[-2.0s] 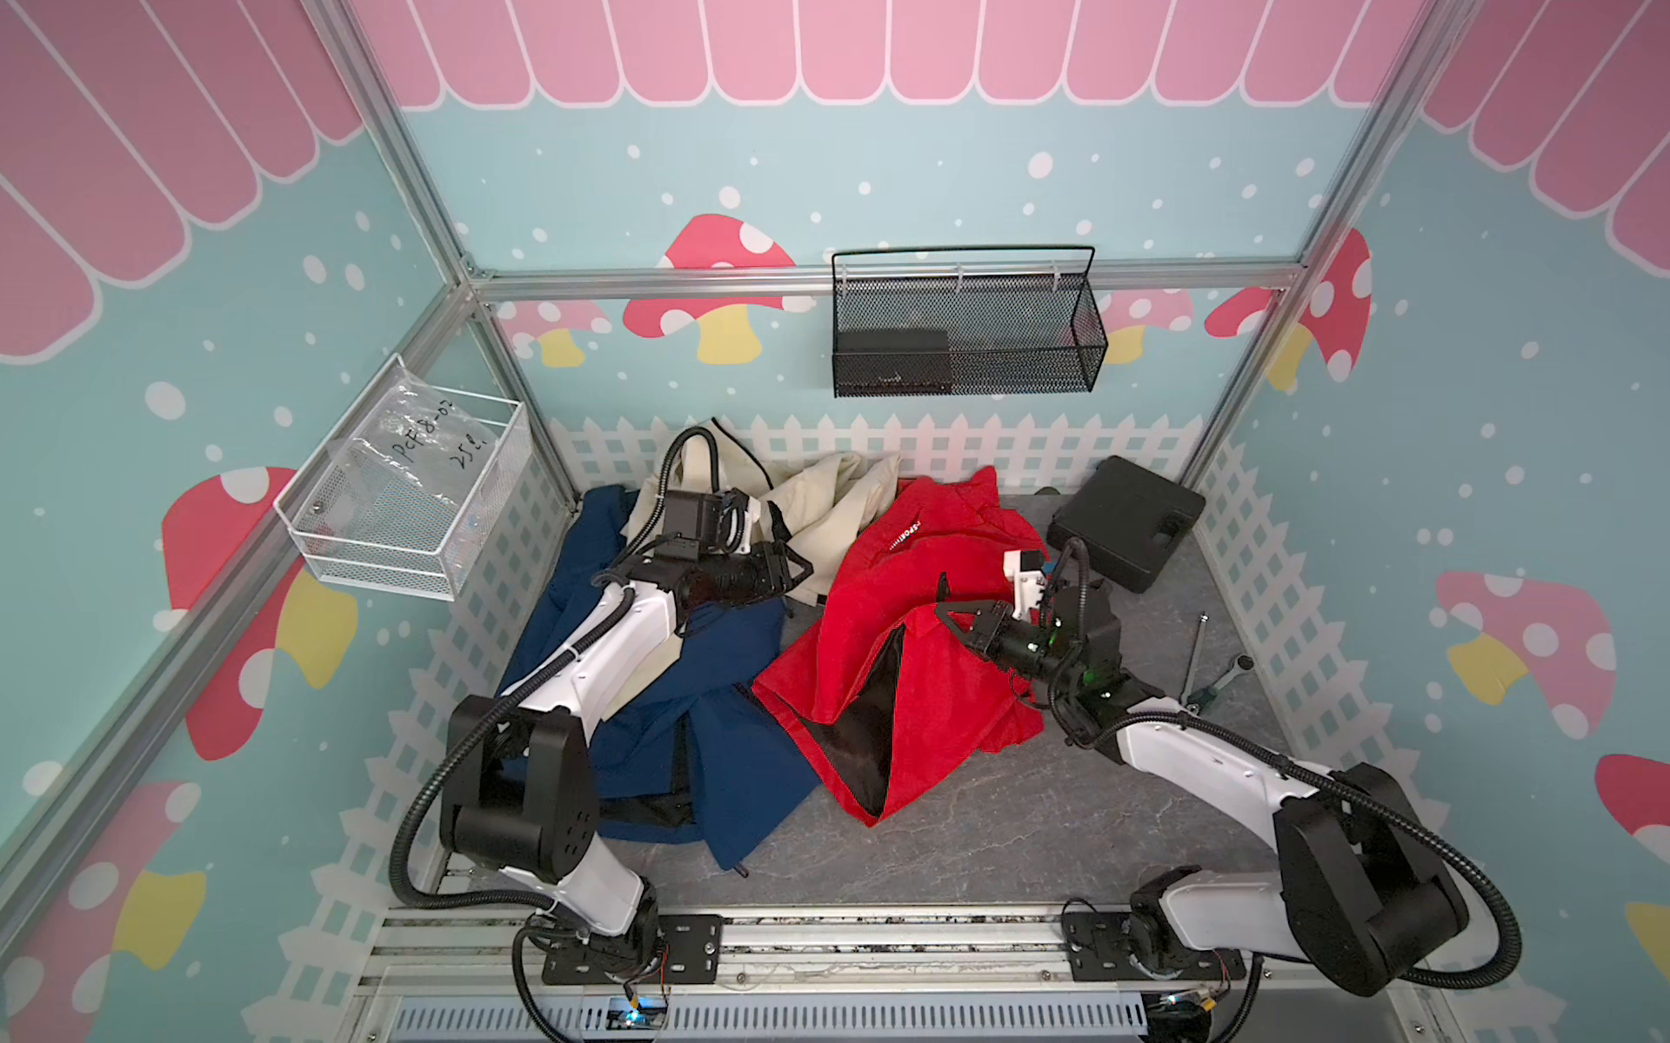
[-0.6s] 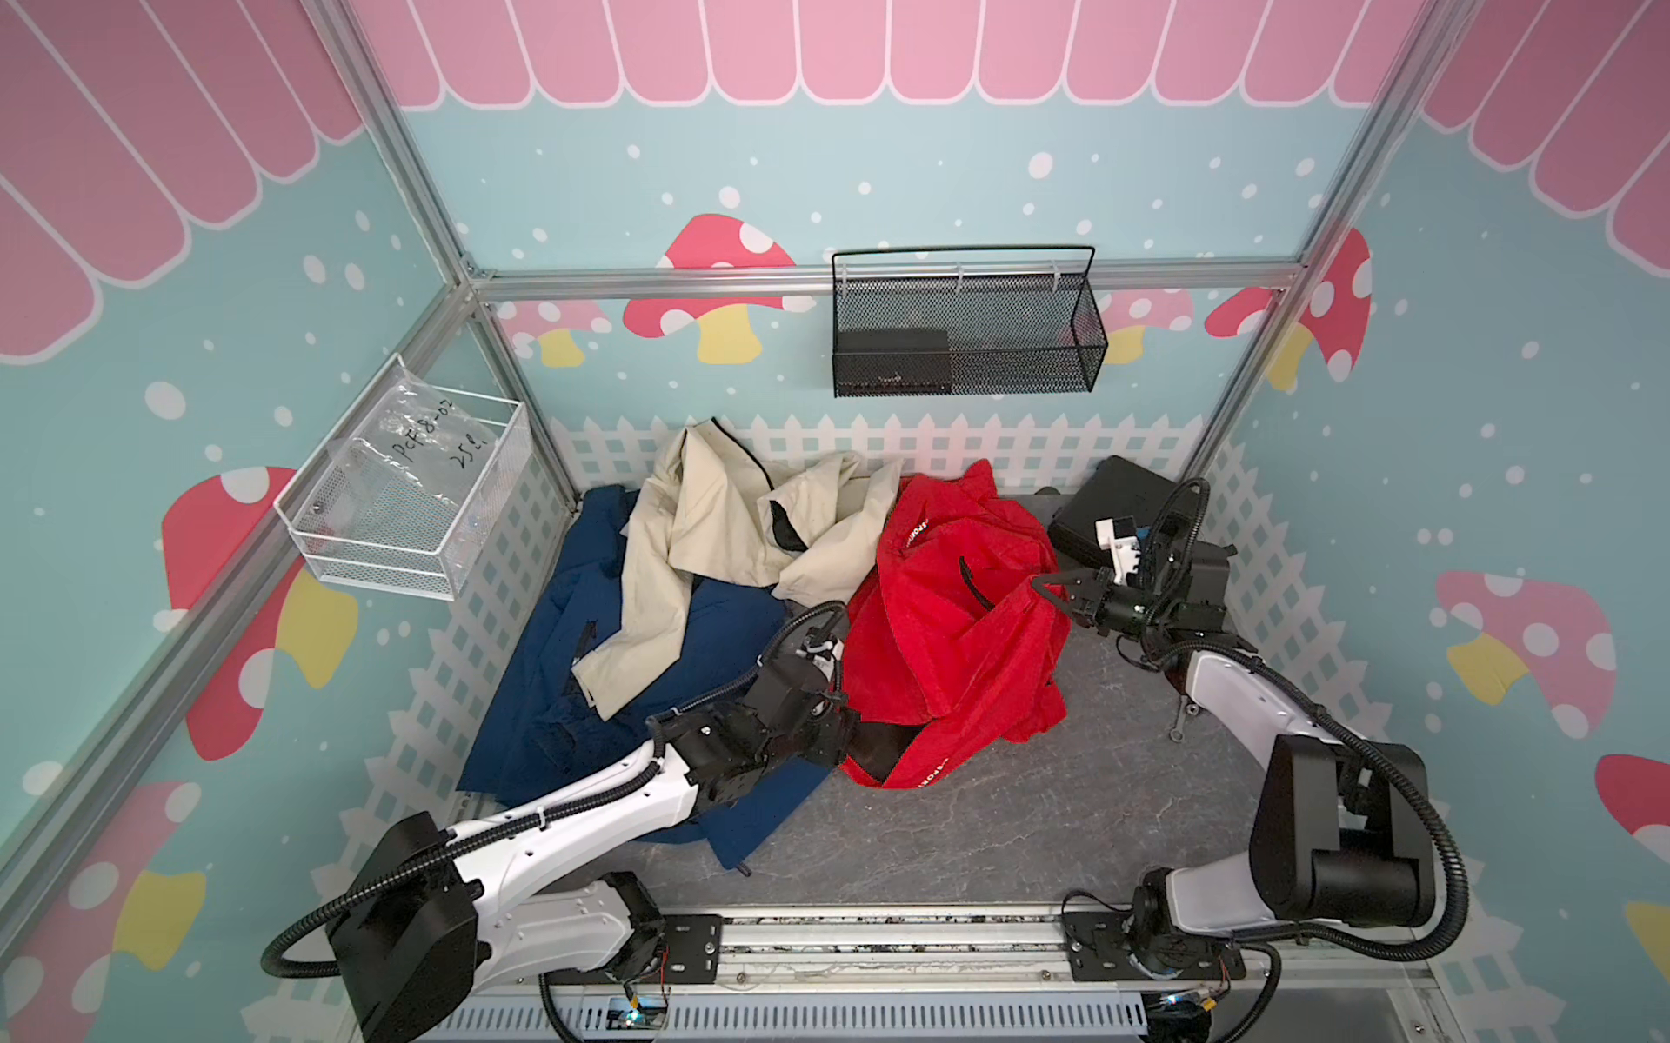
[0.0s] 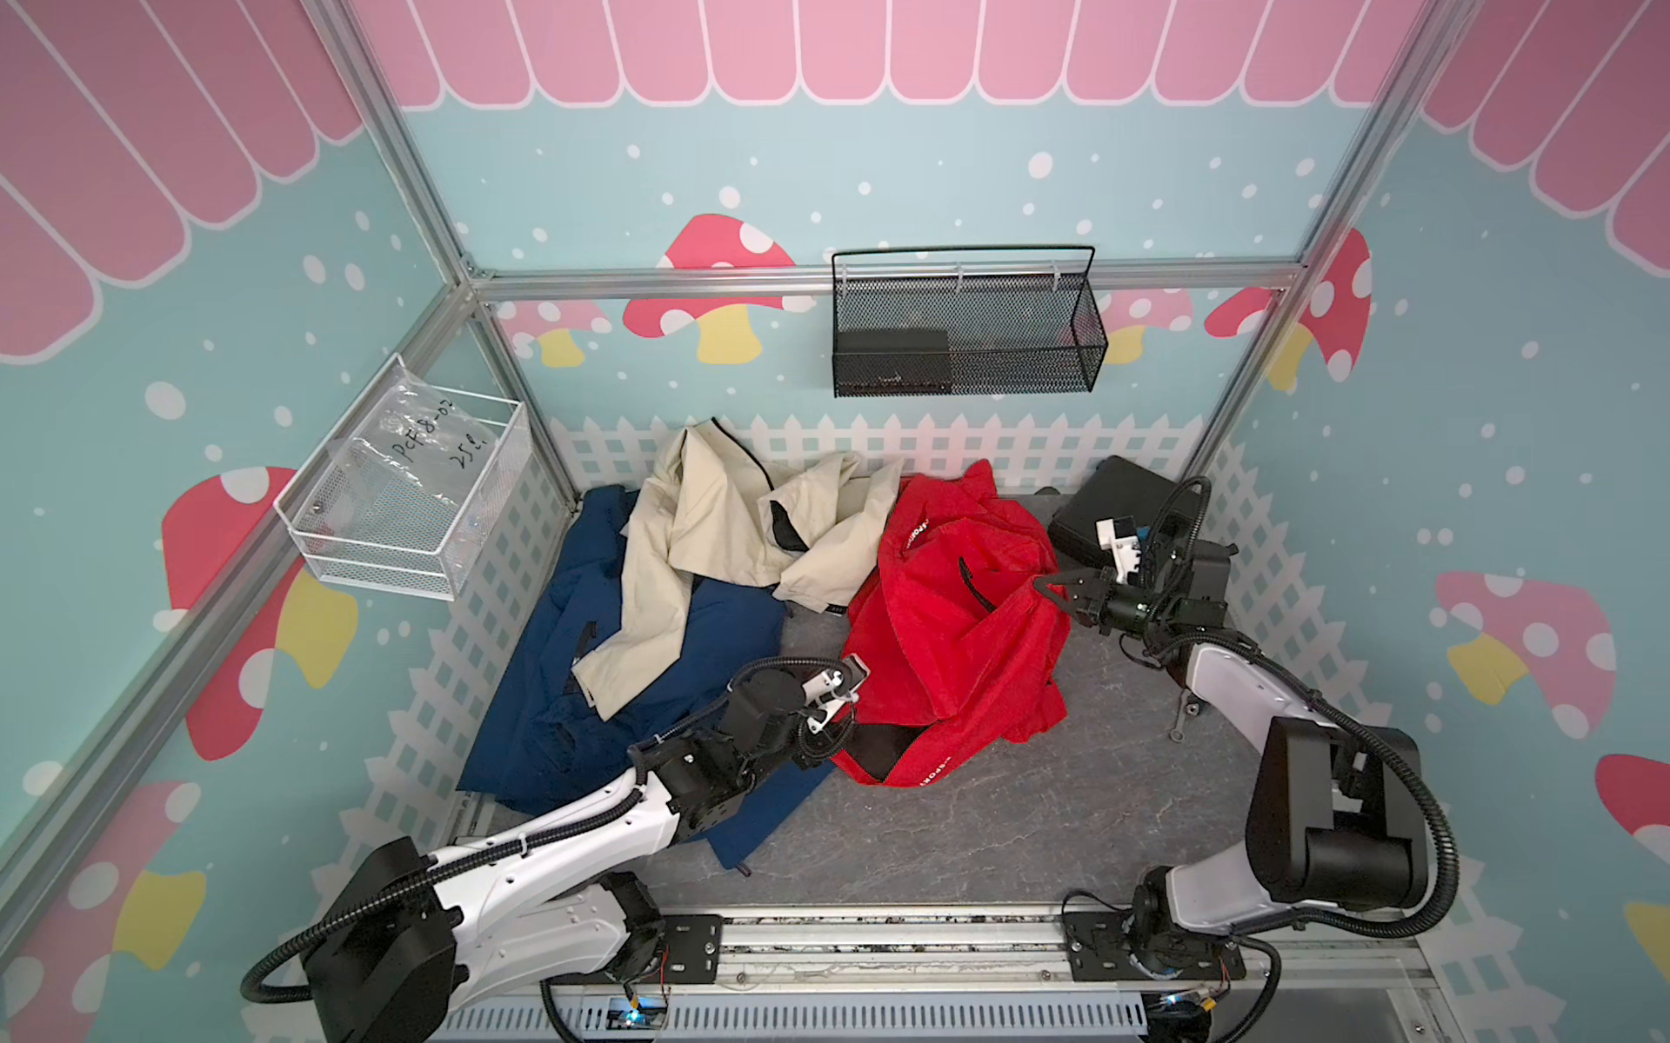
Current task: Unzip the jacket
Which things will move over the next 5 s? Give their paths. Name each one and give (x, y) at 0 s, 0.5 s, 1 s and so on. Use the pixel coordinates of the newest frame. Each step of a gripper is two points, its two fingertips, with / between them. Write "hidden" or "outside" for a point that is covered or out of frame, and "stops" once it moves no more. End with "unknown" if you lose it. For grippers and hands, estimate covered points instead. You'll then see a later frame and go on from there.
robot's left gripper: (820, 670)/(852, 711) (826, 689)/(844, 736) (818, 685)/(834, 725) (812, 627)/(812, 627) (754, 505)/(754, 505) (754, 533)/(754, 532) stops
robot's right gripper: (1036, 581)/(1037, 582) (1038, 579)/(1039, 580) (1042, 578)/(1042, 578) (1053, 571)/(1054, 572) (1071, 522)/(1086, 529) (1001, 625)/(1031, 603) (991, 682)/(1013, 673) (976, 704)/(987, 712) (973, 704)/(983, 716) (965, 704)/(975, 715) (960, 696)/(962, 699)

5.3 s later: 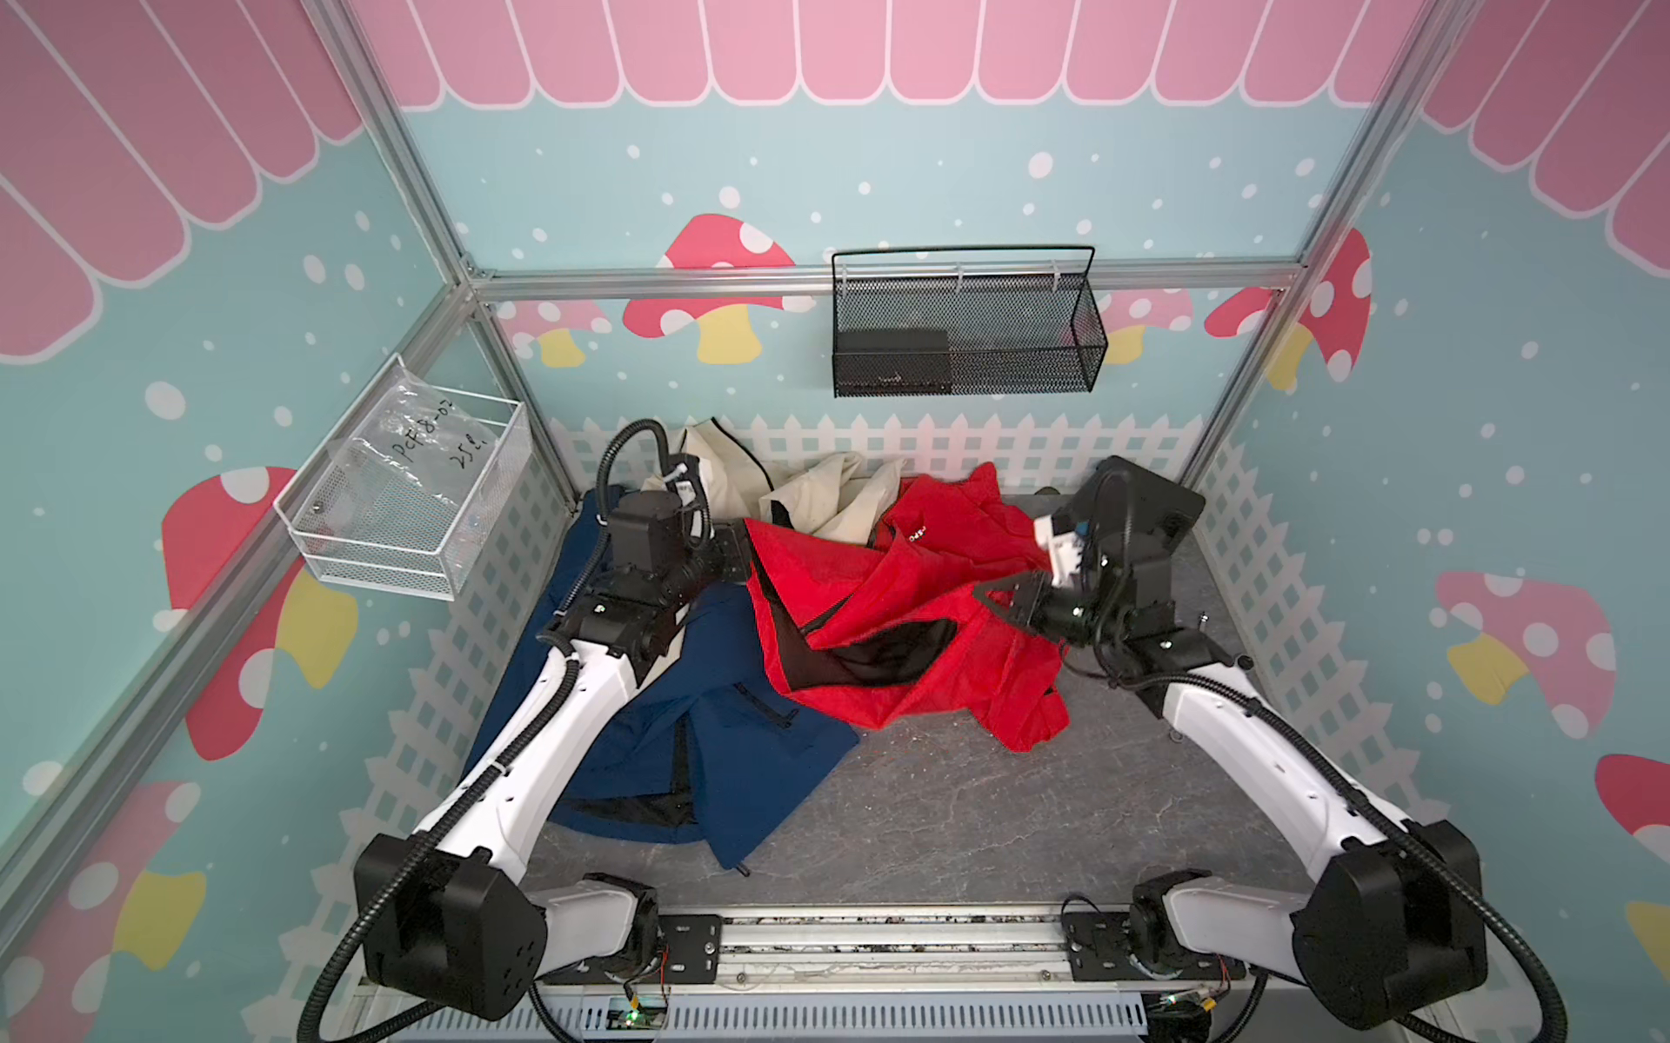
red jacket: (916, 608) (898, 464) (913, 485) (935, 502) (923, 432) (929, 510) (938, 602) (933, 624) (932, 635) (934, 637) (946, 648)
robot's left gripper: (745, 522)/(745, 522) (613, 274)/(613, 273) (480, 254)/(480, 253) (691, 241)/(692, 241) (683, 140)/(684, 140) (764, 628)/(764, 627) (766, 675)/(766, 675) (797, 740)/(798, 740) (782, 753)/(782, 753) (768, 772)/(769, 772) (784, 804)/(785, 804)
robot's right gripper: (976, 591)/(977, 592) (1147, 338)/(1148, 339) (1330, 303)/(1332, 301) (1160, 284)/(1161, 284) (1253, 194)/(1256, 193) (1066, 631)/(1067, 632) (1097, 645)/(1100, 646) (1082, 657)/(1122, 675) (1062, 684)/(1100, 701) (1080, 690)/(1082, 691) (1129, 683)/(1131, 684)

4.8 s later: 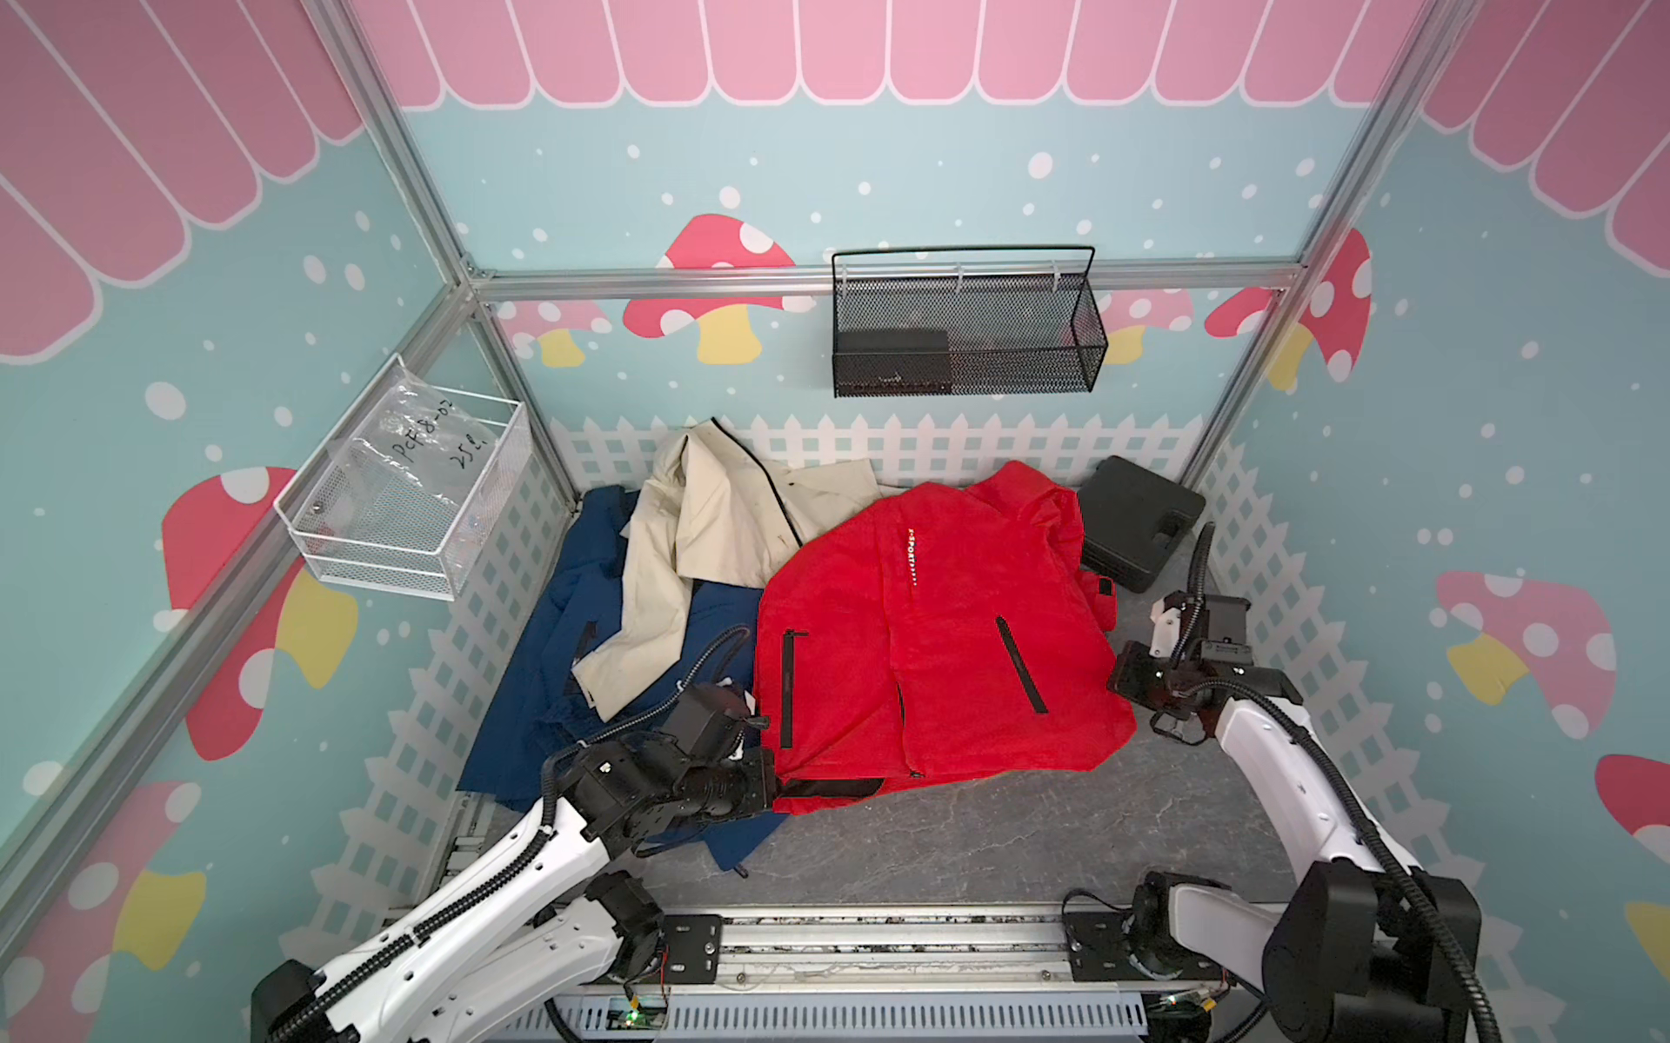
red jacket: (942, 639) (952, 668) (952, 688) (951, 691) (949, 691) (947, 691) (954, 696) (963, 706) (955, 704) (950, 700) (932, 686)
robot's left gripper: (777, 788)/(778, 788) (791, 828)/(792, 828) (761, 845)/(804, 840) (741, 648)/(789, 630) (782, 582)/(818, 571) (833, 577)/(847, 573) (887, 575)/(888, 575) (960, 611)/(987, 629) (799, 528)/(841, 533) (757, 601)/(784, 594) (788, 623)/(788, 623)
robot's right gripper: (1116, 674)/(1118, 675) (1143, 709)/(1145, 710) (1142, 696)/(1180, 718) (1100, 563)/(1133, 574) (1026, 531)/(1051, 532) (998, 580)/(1018, 584) (955, 611)/(970, 616) (973, 625)/(991, 636) (993, 615)/(1013, 627) stops

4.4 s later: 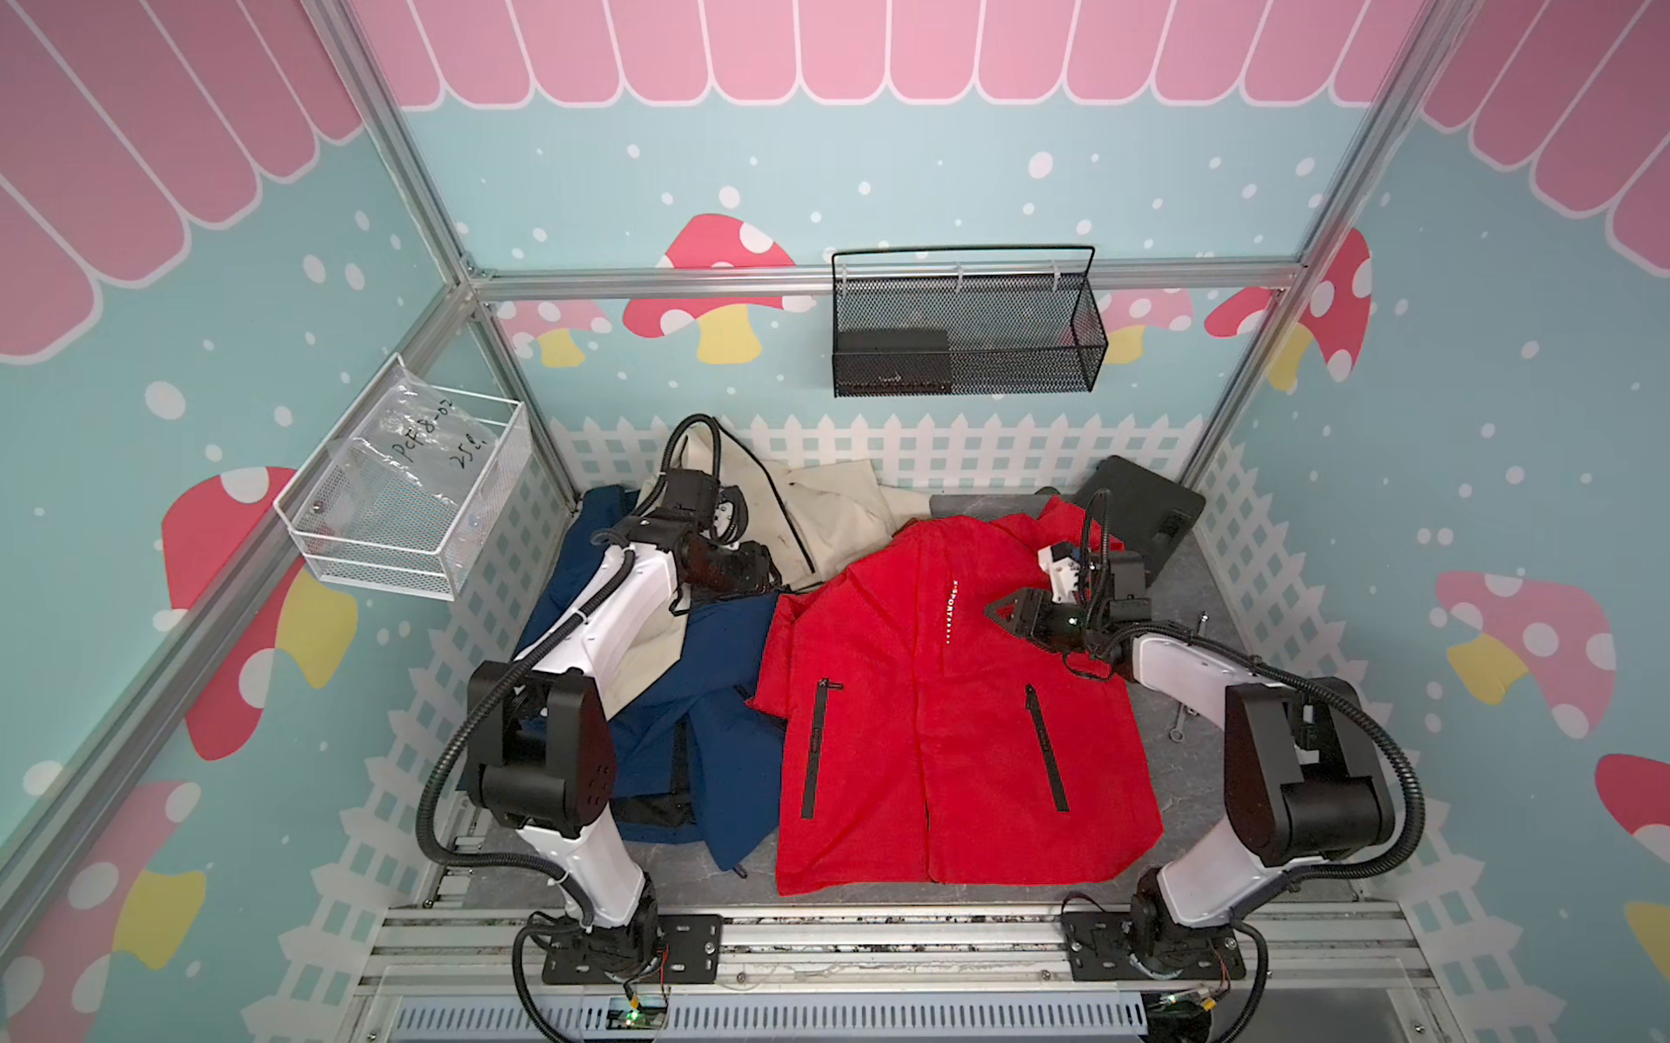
red jacket: (955, 704) (937, 690) (919, 676) (886, 657) (881, 656) (882, 657) (892, 657) (908, 657) (891, 666) stops
robot's left gripper: (748, 586)/(780, 580) (776, 624)/(795, 618) (788, 512)/(789, 512) (746, 445)/(747, 445) (747, 455)/(747, 455) (748, 458)/(749, 458) (708, 454)/(708, 454) (669, 463)/(716, 468) (628, 587)/(690, 576) (686, 689)/(726, 676) (723, 630)/(760, 621)
robot's right gripper: (987, 609)/(1006, 620) (985, 610)/(1004, 621) (988, 624)/(1007, 637) (994, 651)/(1014, 669) (1045, 639)/(1072, 655) (1031, 687)/(1045, 694) (1089, 687)/(1090, 689) (1096, 678)/(1113, 692) (1092, 644)/(1116, 660) (1051, 652)/(1075, 664) (1047, 660)/(1072, 673)

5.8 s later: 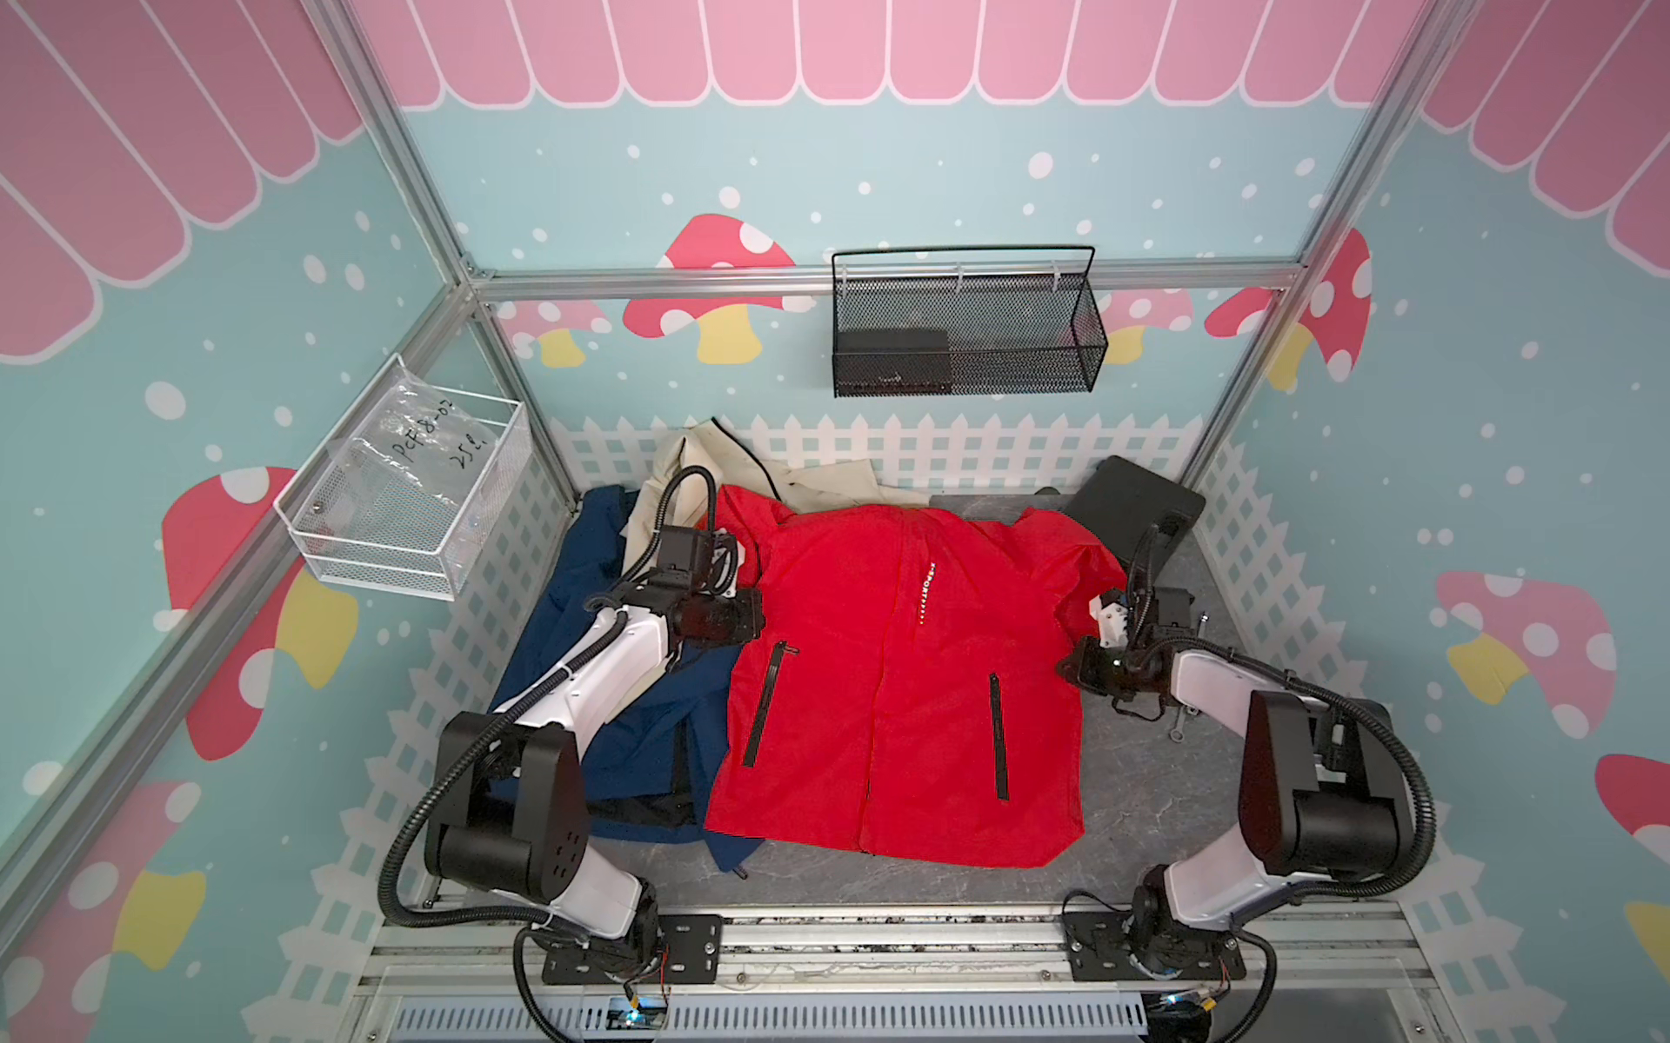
red jacket: (903, 675) (945, 696) (949, 704) (945, 704) (945, 704) (945, 704) (945, 717) stops
robot's left gripper: (762, 622)/(763, 622) (785, 672)/(786, 672) (767, 680)/(793, 677) (775, 513)/(819, 513) (846, 523)/(881, 524) (876, 551)/(903, 552) (914, 601)/(914, 602) (945, 673)/(946, 674) (937, 676)/(956, 687) (875, 552)/(911, 566) (809, 554)/(847, 552)
robot's right gripper: (1059, 668)/(1060, 669) (1093, 664)/(1094, 665) (1095, 649)/(1121, 661) (1026, 545)/(1055, 544) (940, 543)/(951, 545) (929, 627)/(931, 628) (930, 629)/(931, 630) (929, 633)/(930, 634) (995, 614)/(997, 617) (1011, 583)/(1029, 589) (944, 560)/(972, 573)

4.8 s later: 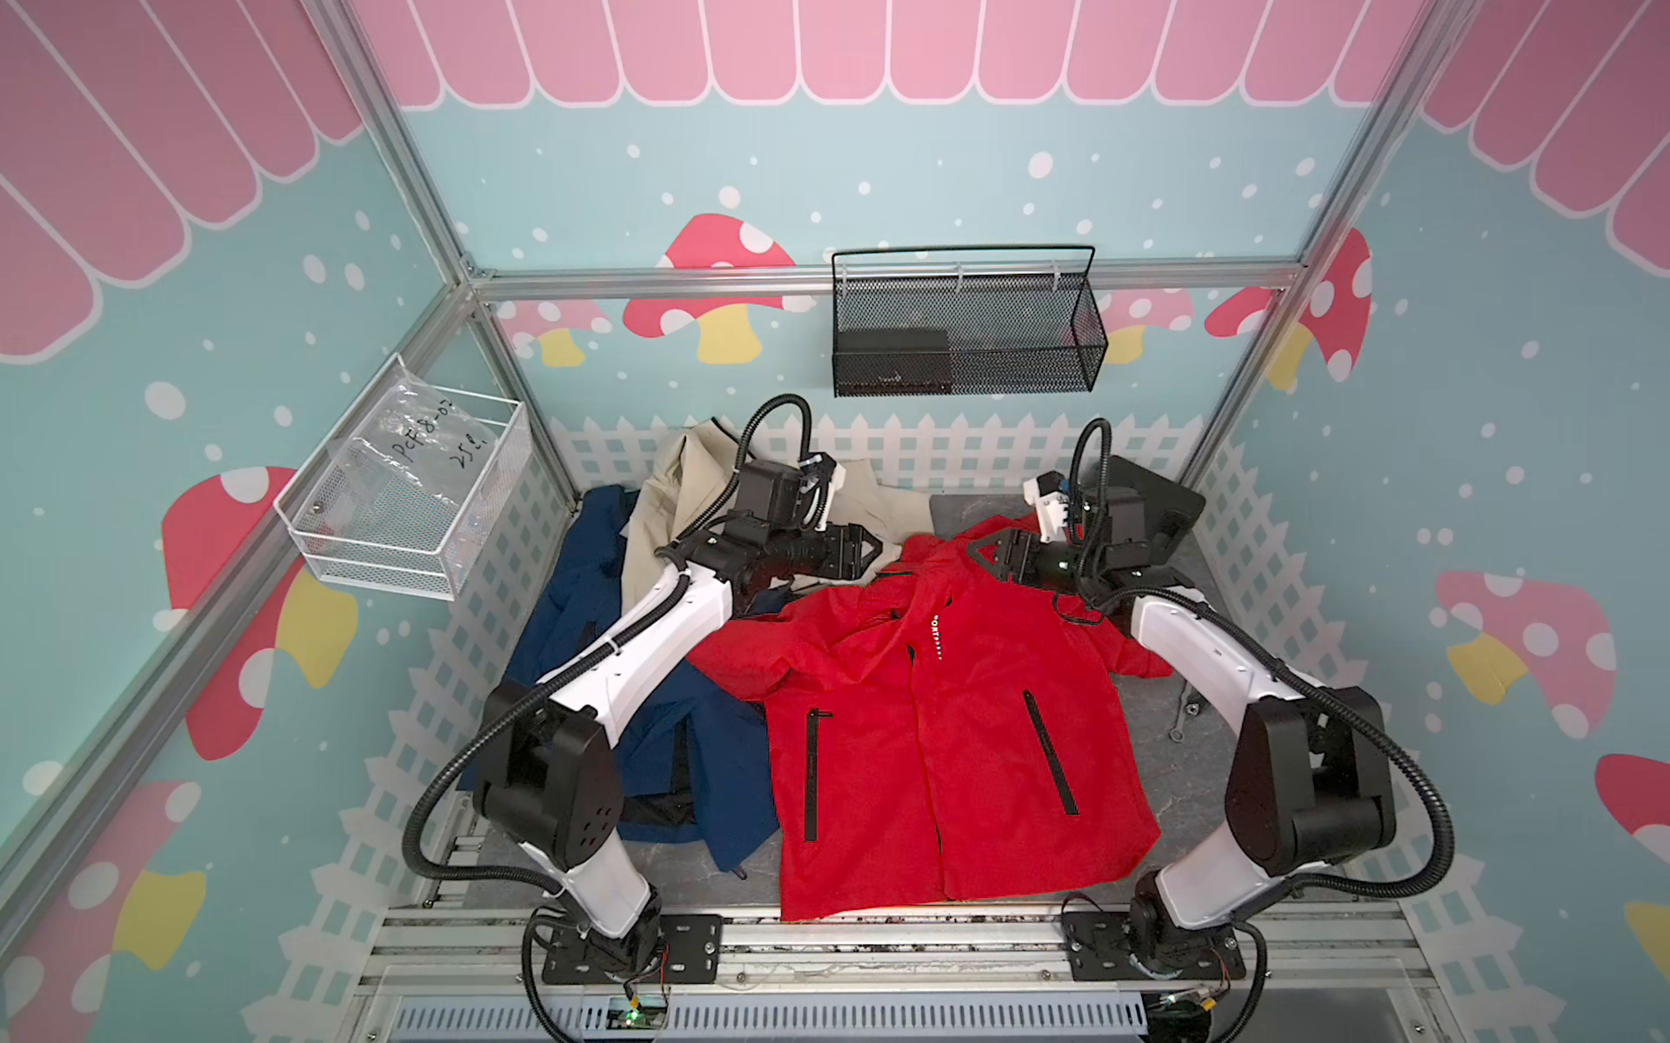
robot's left gripper: (842, 543)/(880, 547) (790, 568)/(828, 565) (796, 598)/(831, 595) (824, 585)/(856, 586) (865, 620)/(891, 615) (877, 632)/(895, 628) (887, 638)/(899, 635) (895, 646)/(904, 644) (910, 518)/(911, 518) (913, 498)/(913, 499) (923, 467)/(924, 468)
robot's right gripper: (970, 549)/(995, 555) (912, 575)/(944, 592) (938, 642)/(939, 643) (940, 661)/(942, 662) (939, 659)/(940, 660) (939, 659)/(940, 660) (938, 662)/(939, 663) (936, 661)/(938, 662) (938, 574)/(954, 579) (985, 537)/(1001, 527) (955, 518)/(968, 500)

